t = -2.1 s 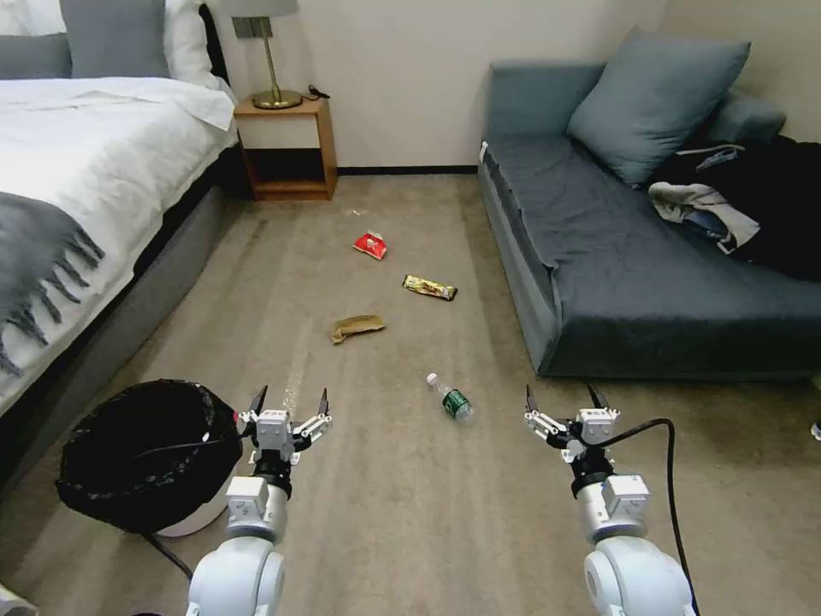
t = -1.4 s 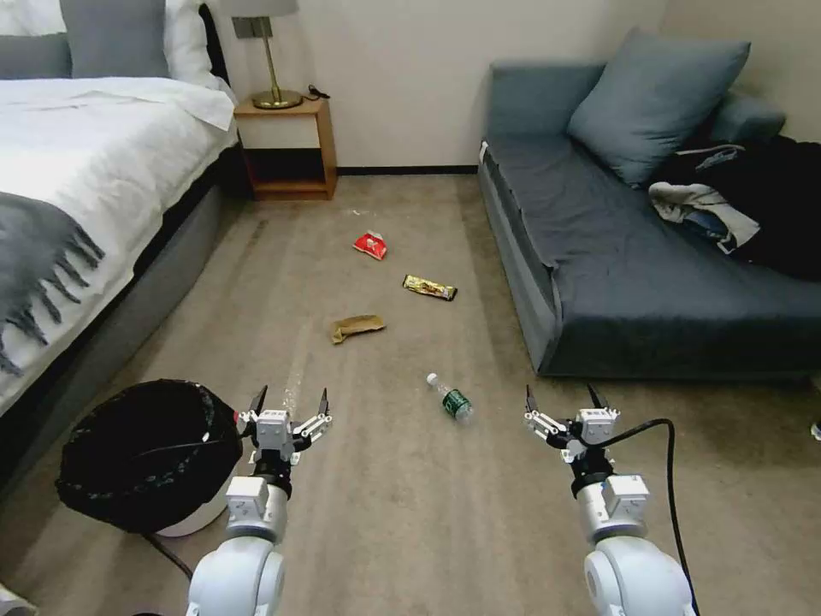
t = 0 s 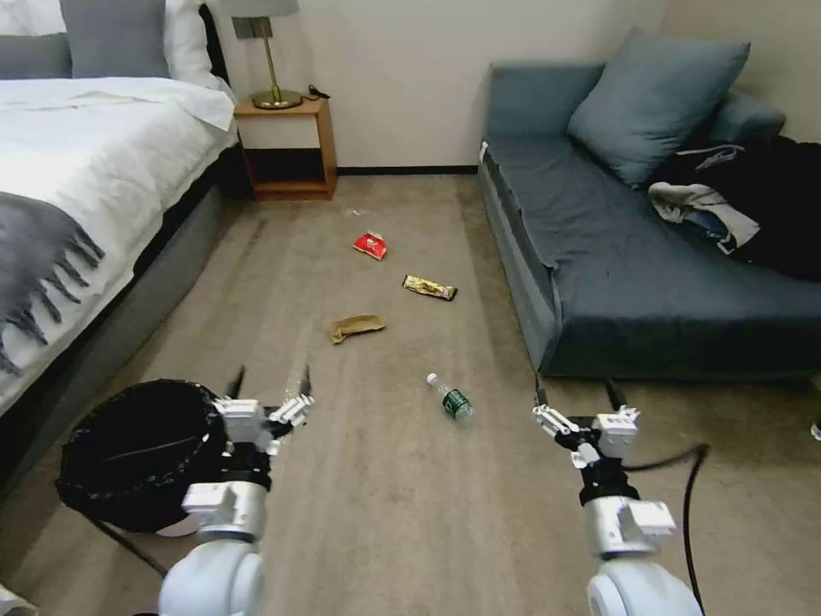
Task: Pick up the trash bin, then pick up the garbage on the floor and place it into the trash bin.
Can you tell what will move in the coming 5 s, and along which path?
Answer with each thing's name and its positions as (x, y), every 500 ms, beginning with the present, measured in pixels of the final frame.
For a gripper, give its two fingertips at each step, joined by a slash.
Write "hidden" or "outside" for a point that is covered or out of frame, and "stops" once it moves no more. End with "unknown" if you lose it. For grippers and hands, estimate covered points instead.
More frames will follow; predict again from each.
trash bin with black liner: (150, 457) (150, 457) (150, 457) (150, 457) (150, 457) (150, 457) (150, 457) (151, 457) (154, 457) (160, 453) (166, 417)
robot's left gripper: (243, 368)/(305, 366) (145, 317)/(219, 304) (176, 349)/(247, 342) (192, 358)/(260, 354) (133, 368)/(196, 357) (40, 433)/(111, 407) (39, 481)/(107, 445) (44, 495)/(107, 459) (74, 481)/(104, 465) (88, 468)/(93, 465) (111, 384)/(115, 382)
robot's right gripper: (608, 376)/(541, 376) (696, 367)/(608, 351) (607, 372)/(533, 374) (597, 377)/(527, 379) (586, 392)/(523, 390) (584, 387)/(520, 388) (584, 389)/(520, 391) (585, 388)/(521, 391) (587, 389)/(523, 392) (589, 388)/(525, 391) (571, 374)/(510, 381)

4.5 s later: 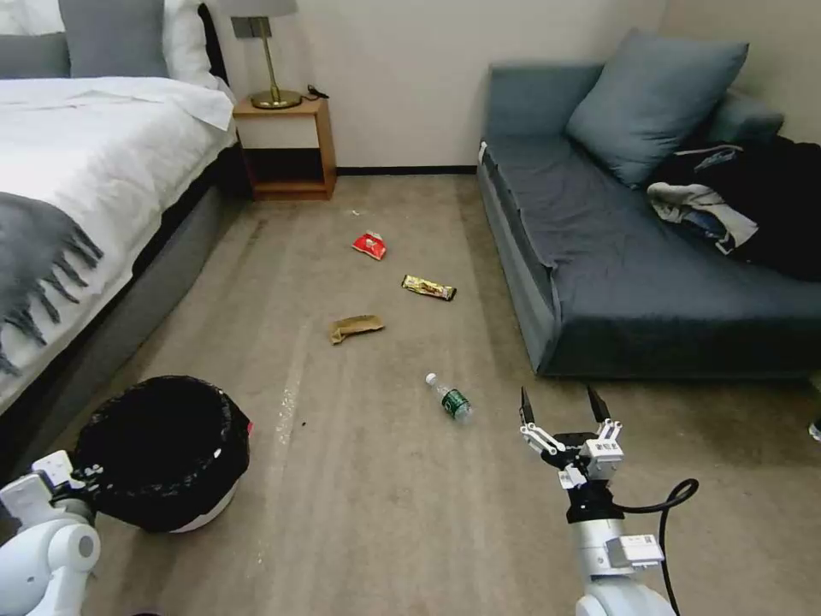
trash bin with black liner: (160, 453) (166, 417) (168, 400) (160, 412) (158, 414) stops
plastic bottle with green label: (452, 399) (452, 399) (452, 399) (453, 408) (455, 430) (457, 457) (459, 491) (461, 513) stops
crumpled brown paper bag: (357, 329) (357, 329) (357, 329) (356, 334) (354, 348) (351, 366) (346, 389) (344, 404) stops
gold snack wrapper: (430, 287) (430, 287) (430, 287) (430, 292) (432, 304) (432, 318) (431, 335) (432, 346) stops
red snack packet: (371, 245) (371, 245) (371, 245) (371, 249) (370, 258) (368, 269) (364, 282) (363, 289) stops
robot's left gripper: (88, 468)/(93, 465) (111, 384)/(115, 382) (82, 393)/(87, 392) (73, 401)/(78, 399) (77, 403)/(81, 401) (76, 405)/(80, 403) (80, 406)/(85, 404) (81, 406)/(85, 404) (74, 408)/(79, 406) (67, 410)/(71, 408) (81, 406)/(86, 404)
robot's right gripper: (589, 388)/(525, 391) (571, 374)/(510, 381) (568, 373)/(507, 381) (564, 373)/(503, 382) (564, 371)/(503, 380) (563, 369)/(501, 379) (557, 369)/(497, 379) (530, 381)/(473, 397) (476, 477)/(437, 507) (471, 504)/(437, 538) (479, 512)/(457, 533)

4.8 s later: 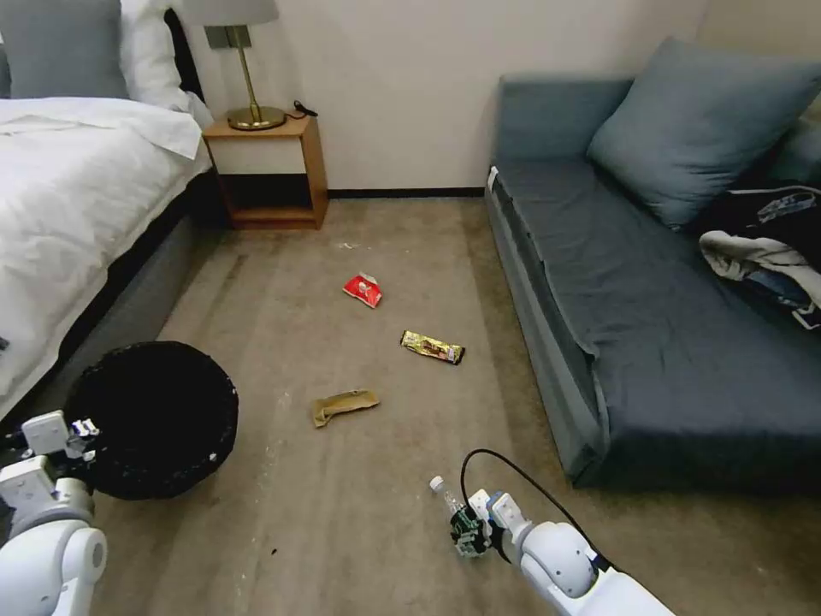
trash bin with black liner: (151, 420) (163, 421) (194, 425) (218, 422) (227, 418) (233, 414) (233, 410) (224, 409) (210, 411) (202, 410) (199, 410)
plastic bottle with green label: (462, 517) (460, 516) (396, 426) (312, 366) (266, 379) (251, 393) (250, 414) (246, 413) (231, 413) (224, 412) (222, 412)
crumpled brown paper bag: (344, 407) (344, 407) (344, 407) (344, 407) (344, 407) (344, 407) (344, 407) (344, 407) (343, 411) (339, 435) (333, 473)
gold snack wrapper: (432, 348) (432, 348) (432, 348) (432, 348) (432, 348) (432, 348) (432, 348) (432, 348) (432, 351) (433, 368) (434, 396)
red snack packet: (363, 290) (363, 290) (363, 290) (363, 290) (363, 290) (363, 290) (363, 290) (363, 290) (363, 292) (361, 304) (358, 325)
robot's left gripper: (74, 407)/(78, 406) (88, 408)/(93, 406) (120, 408)/(124, 407) (151, 404)/(155, 403) (158, 400)/(162, 399) (164, 395)/(168, 394) (168, 391)/(172, 390) (156, 391)/(160, 389) (140, 394)/(144, 393) (135, 393)/(139, 392) (130, 393)/(134, 392)
robot's right gripper: (483, 505)/(452, 534) (473, 516)/(461, 527) (420, 448)/(412, 454) (314, 371)/(306, 377) (269, 388)/(261, 395) (269, 396)/(252, 412) (277, 390)/(239, 427) (333, 356)/(289, 388) (390, 401)/(350, 434) (394, 417)/(355, 452) (390, 414)/(352, 448)

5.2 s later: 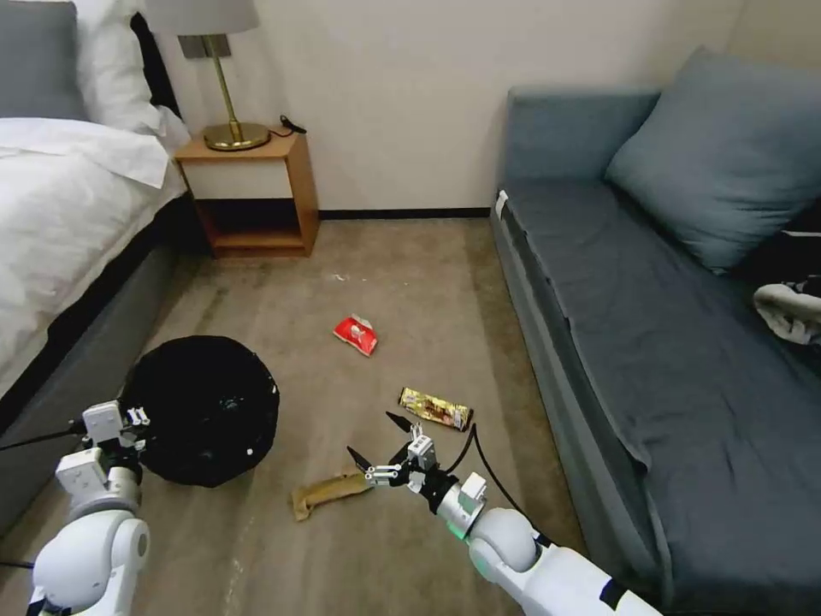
trash bin with black liner: (199, 411) (194, 408) (177, 400) (176, 402) (181, 402) (184, 402) (188, 402) (200, 406) (214, 408) (225, 408) (235, 407)
plastic bottle with green label: (222, 412) (217, 411) (203, 403) (201, 404) (206, 404) (210, 404) (214, 403) (225, 408) (238, 411) (249, 412) (254, 412)
crumpled brown paper bag: (330, 493) (330, 499) (330, 499) (330, 499) (330, 499) (330, 499) (328, 494) (337, 429) (325, 370) (295, 359) (266, 374)
robot's left gripper: (130, 393)/(134, 392) (122, 391)/(126, 390) (102, 387)/(106, 386) (100, 388)/(104, 387) (102, 391)/(106, 390) (107, 389)/(111, 387) (113, 387)/(117, 386) (130, 390)/(133, 389) (148, 391)/(152, 390) (158, 392)/(162, 391) (167, 392)/(171, 391)
robot's right gripper: (389, 415)/(351, 449) (378, 410)/(342, 445) (386, 437)/(370, 483) (361, 446)/(347, 492) (364, 458)/(353, 503) (368, 469)/(363, 491) (366, 474)/(366, 474) (374, 427)/(374, 427) (391, 344)/(391, 345) (343, 337)/(343, 337) (303, 352)/(303, 352)

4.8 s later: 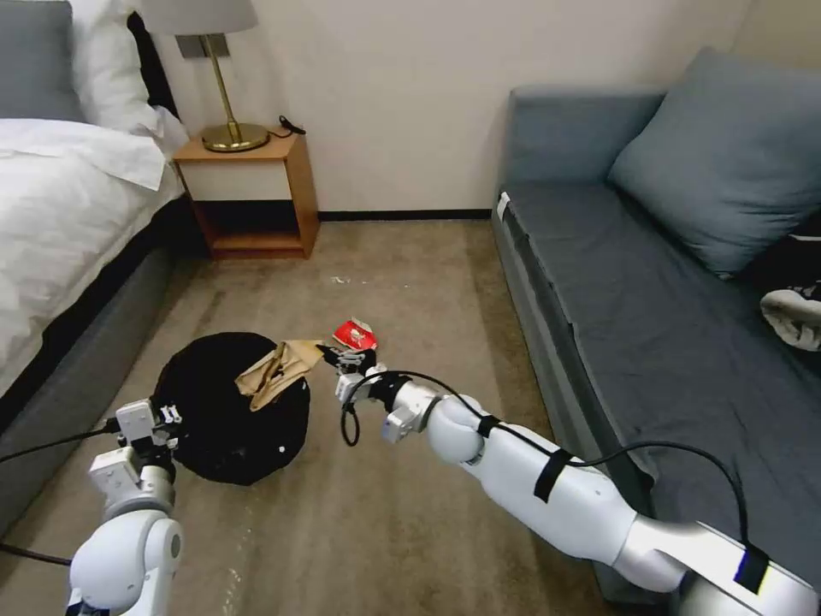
trash bin with black liner: (231, 408) (240, 405) (240, 404) (227, 404) (209, 409) (201, 411) (196, 408) stops
plastic bottle with green label: (254, 412) hidden hidden (239, 411) (223, 414) (215, 415) (212, 410) stops
crumpled brown paper bag: (277, 371) (250, 379) (240, 398) (216, 425) (194, 434) (186, 435) stops
gold snack wrapper: hidden (436, 415) (436, 415) hidden (436, 415) (436, 415) (436, 417) (436, 426) (436, 447) (437, 466) (440, 483)
red snack packet: (355, 339) (355, 339) (355, 339) (355, 339) (355, 339) (355, 339) (355, 341) (355, 348) (353, 361) (351, 374) (351, 385)
robot's left gripper: (163, 391)/(167, 390) (174, 390)/(178, 389) (177, 391)/(180, 390) (161, 390)/(165, 388) (135, 391)/(139, 390) (130, 394)/(134, 393) (123, 393)/(127, 391) stops
robot's right gripper: (318, 349)/(318, 349) (288, 354)/(287, 354) (273, 353)/(269, 370) (319, 318)/(294, 362) (413, 326)/(371, 367) (445, 353)/(399, 389) (434, 359)/(389, 396) (427, 357)/(384, 396) (423, 357)/(381, 396) (419, 359)/(379, 399) (417, 382)/(383, 422)

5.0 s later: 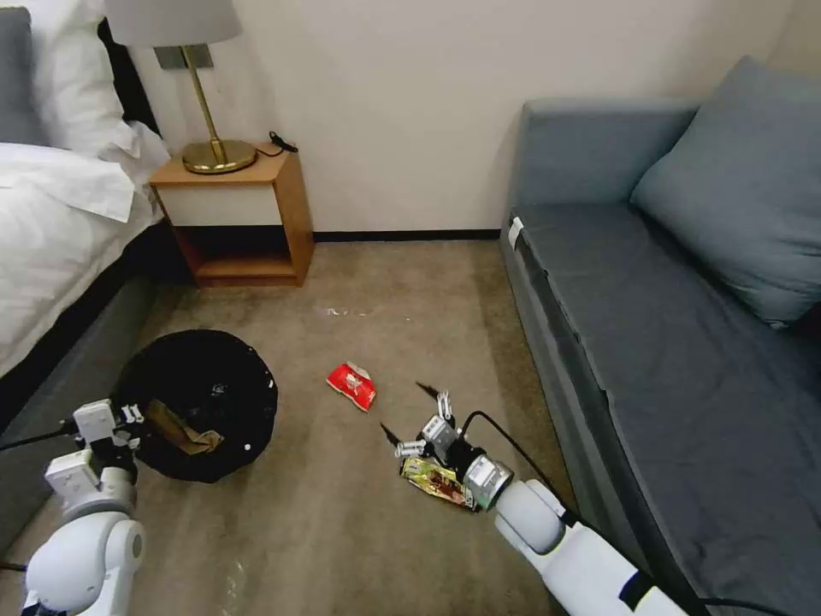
trash bin with black liner: (195, 406) (196, 405) (196, 404) (197, 404) (201, 403) (212, 405) (222, 406) (225, 404) (229, 402) (223, 401) (202, 403)
plastic bottle with green label: (212, 408) (213, 408) (213, 407) (214, 407) (217, 406) (228, 408) (237, 409) (241, 407) (244, 405) (238, 405) (219, 406)
crumpled brown paper bag: (182, 430) (183, 430) (183, 428) (184, 427) (188, 426) (200, 428) (208, 428) (210, 425) (212, 421) (206, 420) (188, 423)
gold snack wrapper: (440, 483) (440, 483) (440, 483) (441, 479) (442, 470) (386, 398) (329, 355) (293, 379) (257, 403) (227, 420) (206, 428)
robot's left gripper: (124, 389)/(128, 388) (125, 390)/(129, 389) (124, 387)/(128, 386) (126, 387)/(130, 386) (129, 386)/(133, 385) (137, 388)/(141, 387) (155, 388)/(158, 387) (159, 385)/(163, 384) (164, 381)/(168, 380) (155, 380)/(159, 379) (118, 383)/(122, 382)
robot's right gripper: (417, 382)/(383, 422) (436, 460)/(411, 504) (467, 476)/(447, 517) (466, 480)/(456, 500) (466, 485)/(466, 486) (428, 419)/(428, 419) (306, 371)/(306, 371) (260, 390)/(260, 390) (263, 399)/(255, 406) (297, 361)/(266, 388) (390, 360)/(346, 395)

